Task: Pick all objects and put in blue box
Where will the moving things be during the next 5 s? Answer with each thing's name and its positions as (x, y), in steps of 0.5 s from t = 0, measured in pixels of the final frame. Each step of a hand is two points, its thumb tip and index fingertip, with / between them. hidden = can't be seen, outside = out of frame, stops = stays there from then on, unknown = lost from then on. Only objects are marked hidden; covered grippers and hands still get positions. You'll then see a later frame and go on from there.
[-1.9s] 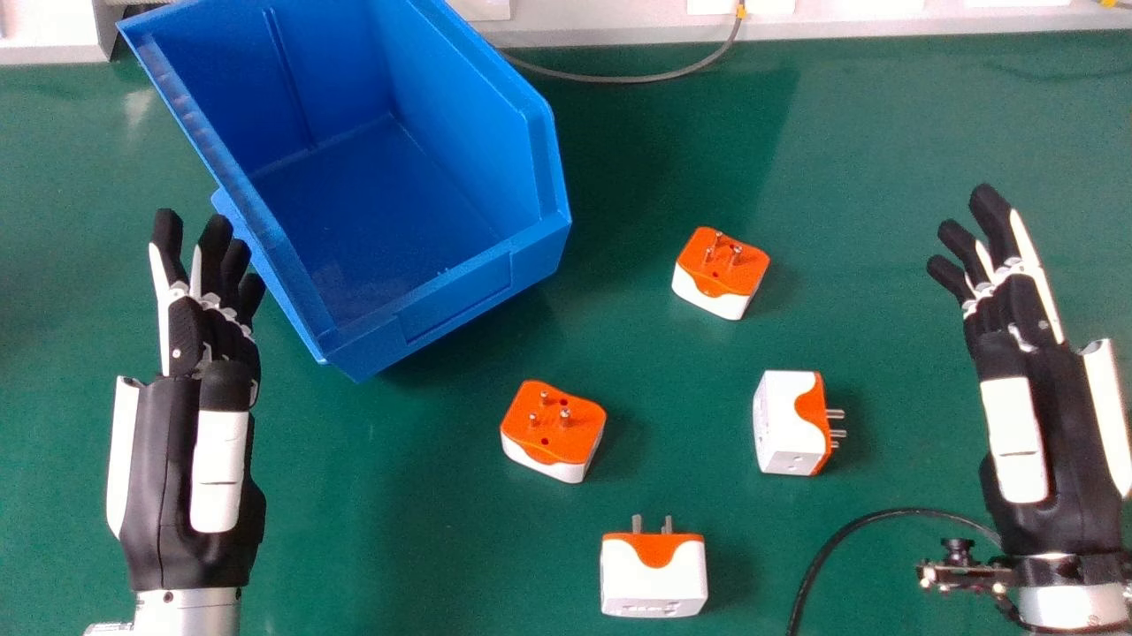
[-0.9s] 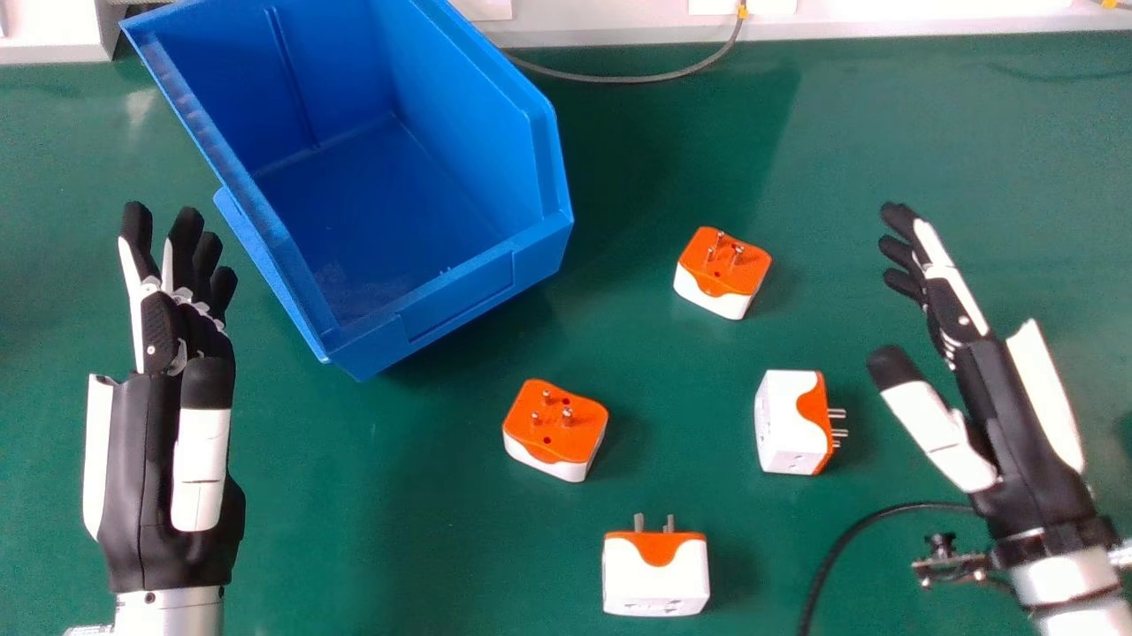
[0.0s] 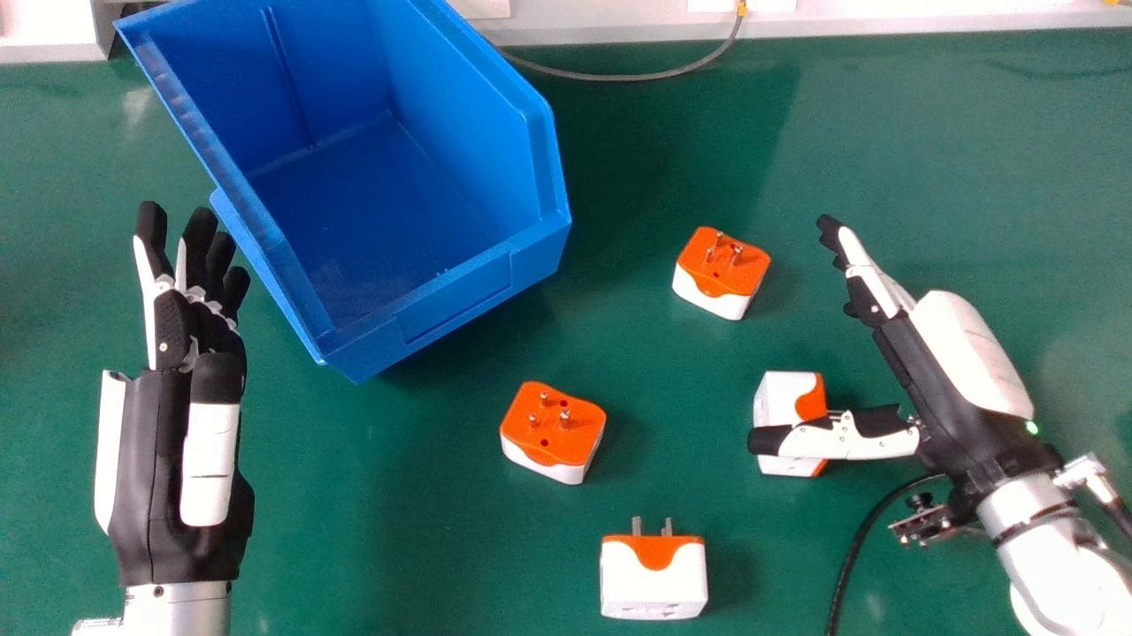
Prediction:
white and orange plug adapter: (794, 422) (794, 422) (791, 421) (789, 419) (784, 418) (779, 420) (778, 422) (773, 420) (765, 416) stops
white and orange plug adapter: (722, 272) (722, 272) (719, 271) (716, 271) (711, 269) (706, 272) (706, 274) (700, 273) (692, 272) stops
right robot hand: (753, 440)/(823, 221) (753, 463)/(801, 253) (760, 465)/(807, 259) (766, 467)/(812, 265) (763, 462)/(813, 263) (753, 454)/(816, 257) (741, 467)/(809, 266) (724, 478)/(787, 273) (710, 475)/(769, 272) (706, 471)/(764, 270) (707, 481)/(765, 276)

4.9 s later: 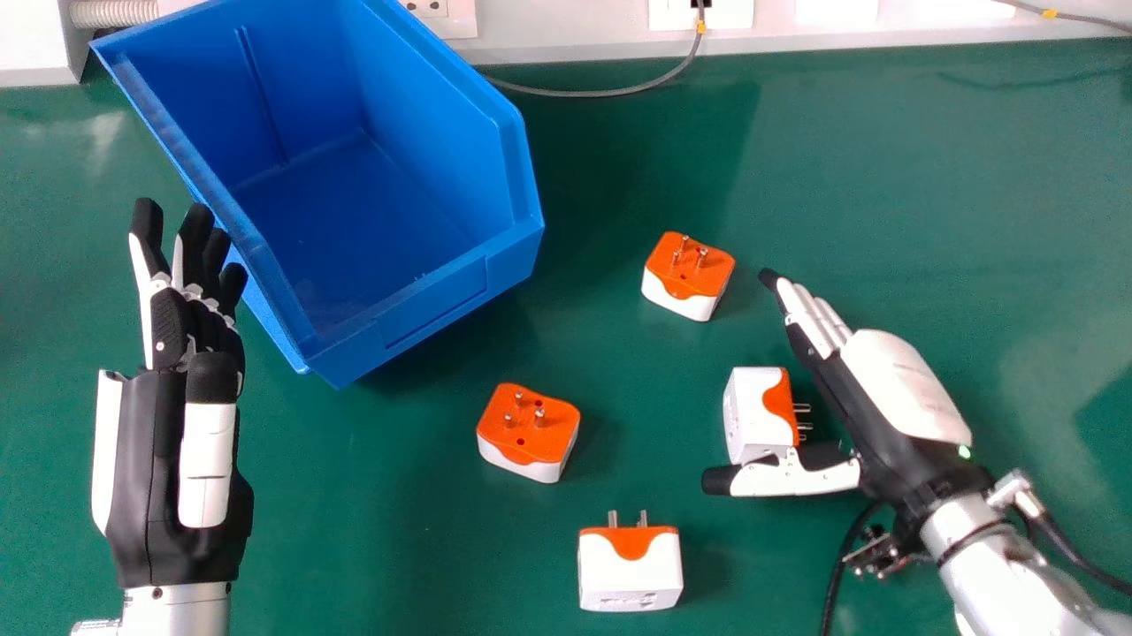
right robot hand: (707, 481)/(764, 276) (707, 481)/(768, 276) (702, 484)/(764, 277) (696, 485)/(762, 277) (690, 485)/(759, 276) (687, 487)/(753, 281) (701, 485)/(733, 313) (716, 483)/(716, 342) (719, 487)/(711, 368) (711, 496)/(704, 394) (707, 465)/(707, 360)

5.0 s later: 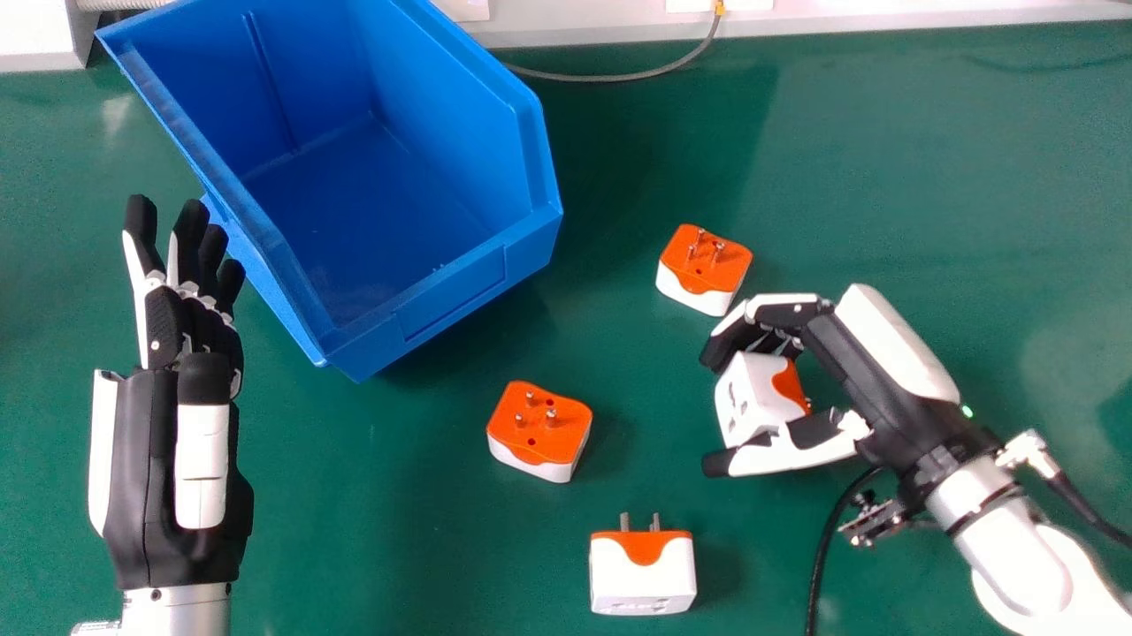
white and orange plug adapter: (762, 403) (737, 327) (677, 208) (561, 78) (495, 55) (476, 94) (457, 133) (417, 151) (394, 177) (364, 213) (320, 230)
left robot hand: (203, 357)/(140, 200) (216, 357)/(150, 200) (224, 354)/(156, 199) (233, 349)/(165, 198) (236, 346)/(167, 195) (233, 343)/(161, 190) (231, 340)/(156, 186) (238, 340)/(161, 184) (243, 334)/(165, 184) stops
right robot hand: (707, 465)/(707, 360) (683, 398)/(682, 285) (618, 291)/(620, 155) (498, 178)/(499, 35) (434, 155)/(429, 22) (418, 183)/(408, 59) (401, 211)/(387, 96) (366, 228)/(345, 117) (327, 231)/(305, 102) (294, 229)/(280, 62) (335, 216)/(337, 28)

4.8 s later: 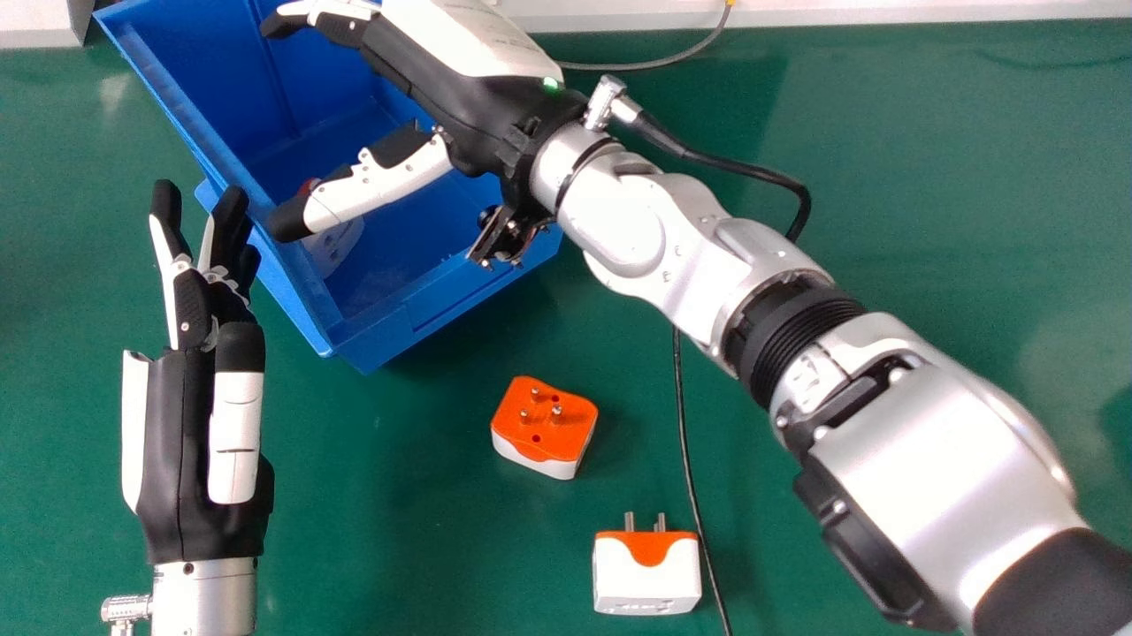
left robot hand: (242, 327)/(166, 184) (233, 330)/(161, 182) (225, 334)/(156, 180) (225, 335)/(159, 180) (225, 336)/(161, 181) (226, 337)/(162, 181) (225, 337)/(161, 182) (221, 336)/(159, 181) stops
right robot hand: (274, 226)/(267, 30) (426, 200)/(443, 25) (578, 173)/(619, 19) (682, 227)/(709, 48) (731, 267)/(752, 71) (698, 286)/(726, 85) (680, 311)/(707, 108) (686, 345)/(698, 143) (693, 380)/(688, 178) (695, 387)/(684, 183) (690, 352)/(688, 143)

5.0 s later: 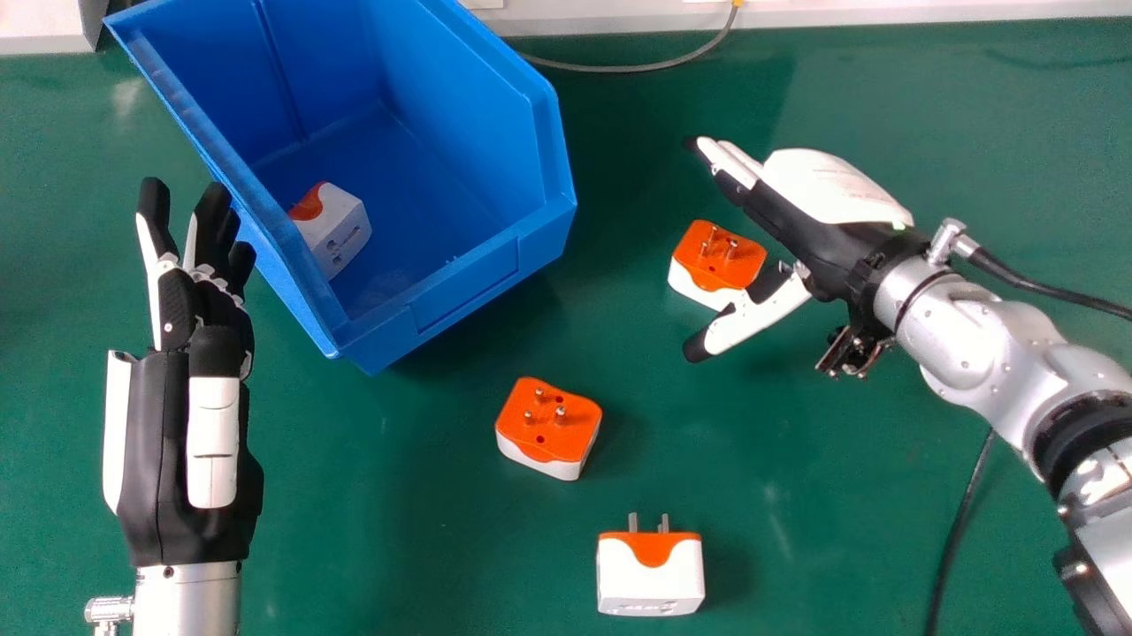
right robot hand: (690, 352)/(688, 143) (681, 357)/(682, 154) (679, 362)/(682, 163) (688, 365)/(696, 172) (690, 359)/(703, 163) (683, 352)/(700, 159) (670, 348)/(683, 159) (685, 355)/(677, 182) (688, 356)/(679, 186) (695, 360)/(681, 192) (693, 366)/(678, 200)

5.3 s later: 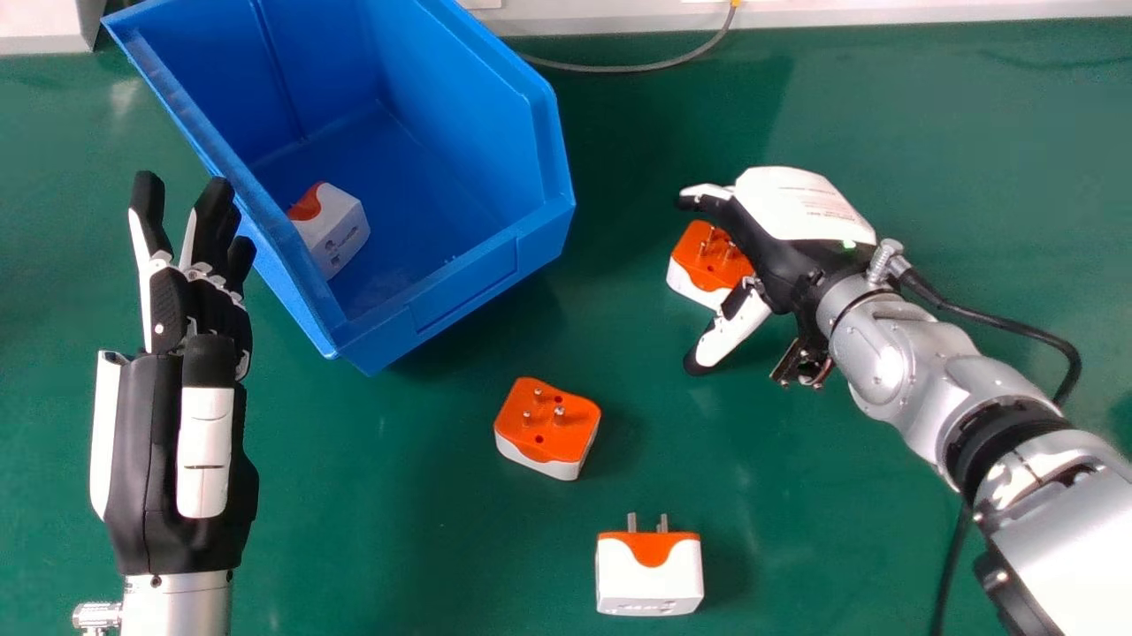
white and orange plug adapter: (716, 267) (721, 276) (726, 286) (725, 287) (709, 238) (684, 137) (603, 35) (473, 3) (386, 0) (412, 34) (403, 69)
left robot hand: (210, 341)/(149, 177) (215, 338)/(153, 177) (218, 336)/(156, 177) (218, 336)/(157, 178) (221, 334)/(160, 179) (228, 327)/(162, 176) (231, 318)/(160, 168) (235, 315)/(161, 165) (235, 313)/(160, 163) (241, 317)/(161, 164) (247, 318)/(164, 163)
right robot hand: (692, 366)/(677, 201) (695, 348)/(681, 223) (695, 333)/(683, 241) (686, 316)/(683, 238) (673, 266)/(682, 183) (650, 162)/(671, 63) (571, 57)/(594, 8) (433, 11)/(455, 0) (342, 22)/(357, 0) (367, 65)/(374, 0) (357, 101)/(357, 0)

